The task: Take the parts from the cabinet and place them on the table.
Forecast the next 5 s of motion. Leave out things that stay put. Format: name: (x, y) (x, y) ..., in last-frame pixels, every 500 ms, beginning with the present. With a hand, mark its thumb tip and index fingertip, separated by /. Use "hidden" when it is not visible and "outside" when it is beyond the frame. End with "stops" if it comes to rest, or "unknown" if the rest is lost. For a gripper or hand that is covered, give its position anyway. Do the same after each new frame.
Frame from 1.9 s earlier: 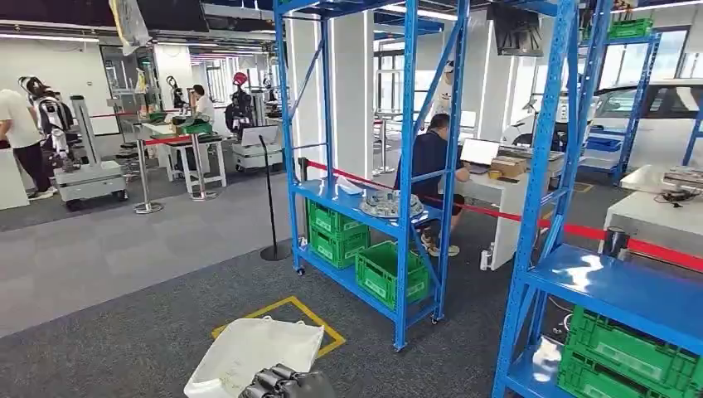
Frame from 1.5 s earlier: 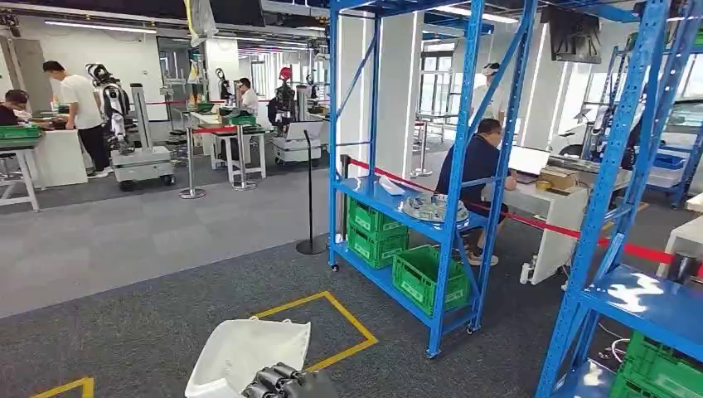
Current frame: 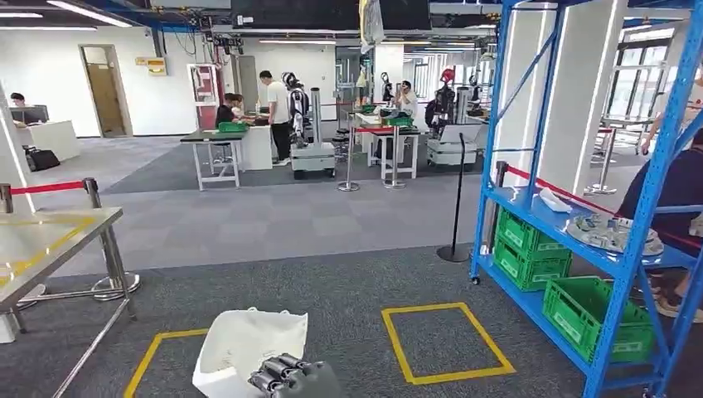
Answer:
white curved plastic part: (250, 356) (252, 357) (254, 361) (252, 357) (256, 360) (261, 362) (265, 364) (265, 364) (272, 363) (278, 361) (276, 356)
black five-fingered robot hand: (260, 395)/(250, 378) (263, 396)/(253, 382) (263, 396)/(253, 380) (263, 396)/(253, 380) (264, 396)/(254, 382) (266, 396)/(256, 384) (272, 396)/(262, 386) (272, 396)/(262, 390) (275, 396)/(266, 390) (278, 396)/(269, 387) (279, 394)/(270, 381)

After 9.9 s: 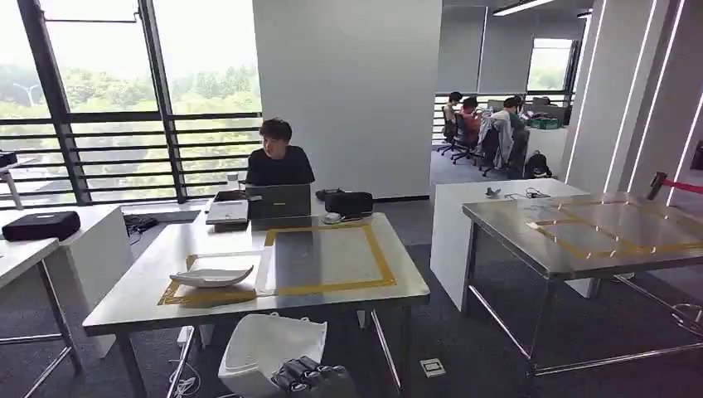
black five-fingered robot hand: (280, 394)/(271, 377) (277, 396)/(268, 382) (274, 396)/(266, 382) (271, 394)/(263, 377) (272, 391)/(263, 375) (270, 392)/(261, 376) (269, 392)/(261, 377) (269, 392)/(260, 377) (271, 392)/(261, 377) (273, 389)/(264, 375) (281, 380)/(277, 357)

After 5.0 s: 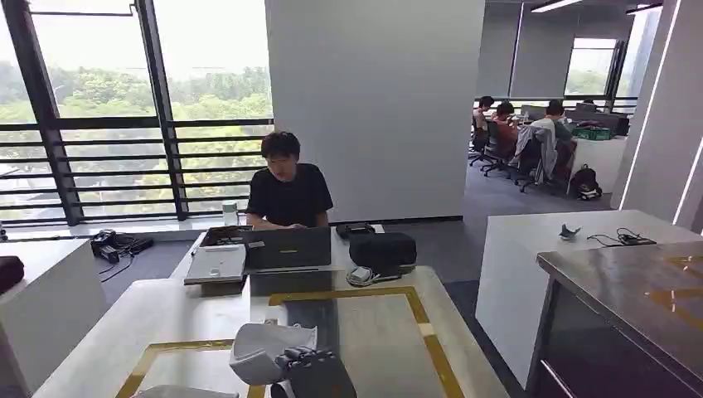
white curved plastic part: (274, 353) (314, 350) (339, 381) hidden hidden (348, 390) (358, 384) (343, 383) (351, 364) (356, 352) (356, 329)
black five-fingered robot hand: (281, 380)/(277, 357) (299, 370)/(304, 346) (322, 389)/(329, 372) (322, 388)/(328, 361) (311, 373)/(315, 322) (348, 298)/(351, 246) (422, 310)/(426, 233) (462, 323)/(473, 232) (522, 350)/(520, 269) outside outside

